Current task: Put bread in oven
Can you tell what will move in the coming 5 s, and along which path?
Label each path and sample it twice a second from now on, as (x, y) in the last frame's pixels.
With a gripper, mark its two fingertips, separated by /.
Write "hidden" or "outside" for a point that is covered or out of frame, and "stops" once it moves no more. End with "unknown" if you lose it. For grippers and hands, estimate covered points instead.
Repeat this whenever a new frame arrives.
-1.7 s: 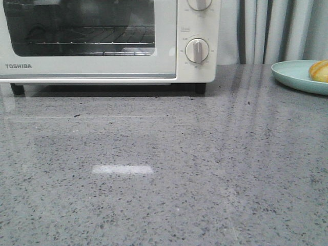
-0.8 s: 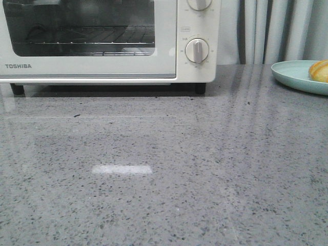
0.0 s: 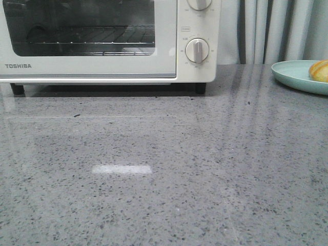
white oven door with glass window: (88, 36) (88, 36) (88, 36) (88, 36) (88, 36) (87, 36) (87, 37) (86, 57) (86, 91) (85, 97) (85, 101)
left gripper: outside outside outside outside outside outside outside outside (26, 109)/(18, 124) (19, 95)/(11, 109) outside

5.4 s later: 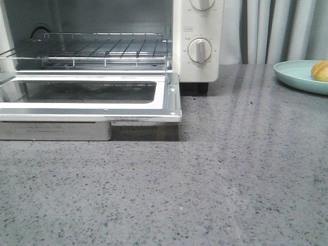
golden croissant: (321, 71) (321, 71) (321, 69) hidden hidden (87, 21) (93, 33) (99, 34) stops
right gripper: outside outside (312, 58)/(327, 61) outside outside (110, 43)/(118, 28) (110, 50)/(122, 38) (89, 46)/(134, 36) outside outside outside

